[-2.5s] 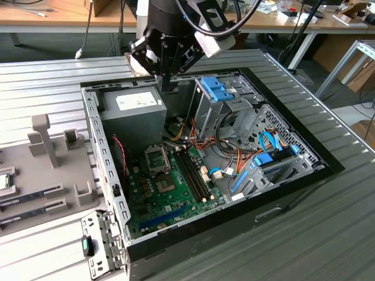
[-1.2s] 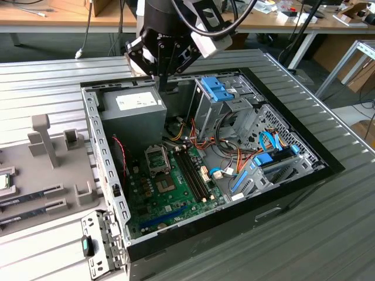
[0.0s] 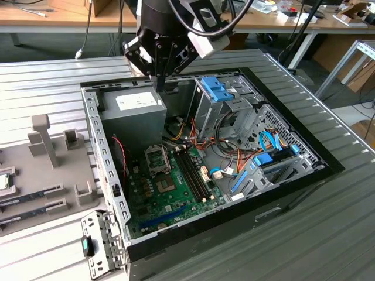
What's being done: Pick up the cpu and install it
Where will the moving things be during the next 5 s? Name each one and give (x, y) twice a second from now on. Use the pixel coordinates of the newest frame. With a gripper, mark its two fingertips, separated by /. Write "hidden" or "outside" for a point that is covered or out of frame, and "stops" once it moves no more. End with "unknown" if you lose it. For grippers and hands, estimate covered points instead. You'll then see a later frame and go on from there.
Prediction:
gripper: (158, 89)/(158, 89) (158, 89)/(157, 89) (157, 89)/(157, 89) (156, 89)/(156, 90) (155, 90)/(155, 90) (154, 90)/(154, 90) (152, 90)/(152, 90) (151, 90)/(151, 90) (150, 90)/(150, 90) stops

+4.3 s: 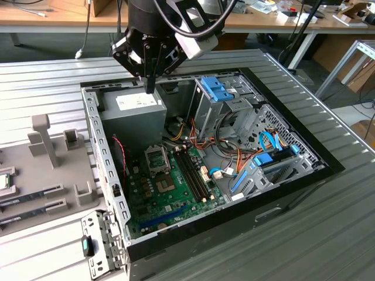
gripper: (149, 90)/(149, 90) (148, 91)/(148, 91) (147, 91)/(147, 91) (146, 91)/(146, 91) (145, 91)/(145, 91) (144, 91)/(144, 91) (143, 91)/(143, 91) (143, 91)/(142, 91) (142, 91)/(141, 91) stops

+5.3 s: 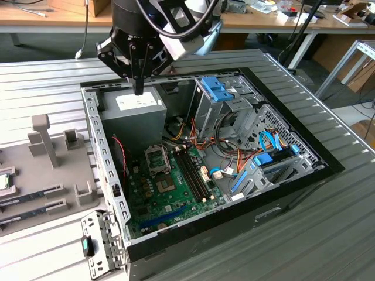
gripper: (138, 92)/(138, 92) (136, 92)/(136, 92) (135, 92)/(134, 92) (132, 92)/(132, 93) (131, 93)/(131, 93) (130, 93)/(129, 93) (128, 93)/(128, 93) (127, 93)/(126, 93) (125, 93)/(125, 93) (123, 94)/(123, 94) (122, 94)/(121, 94)

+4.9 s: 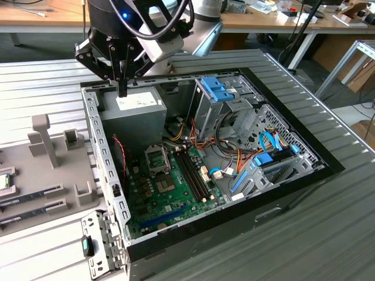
gripper: (122, 94)/(121, 94) (120, 94)/(120, 94) (118, 94)/(118, 94) (116, 94)/(116, 94) (115, 95)/(114, 95) (113, 95)/(112, 95) (111, 95)/(110, 95) (108, 95)/(108, 95) (107, 96)/(106, 96) (105, 96)/(105, 96) (102, 96)/(102, 96)

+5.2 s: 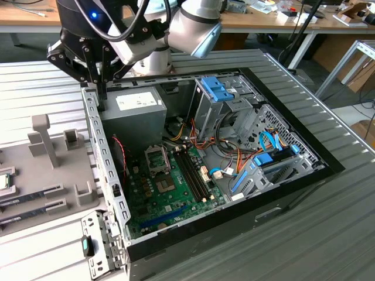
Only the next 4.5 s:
gripper: (102, 96)/(102, 96) (100, 96)/(100, 96) (98, 97)/(98, 97) (97, 97)/(96, 97) (94, 97)/(94, 97) (93, 97)/(92, 97) (90, 98)/(90, 98) (88, 98)/(88, 98) (86, 98)/(86, 98) (84, 99)/(83, 99)

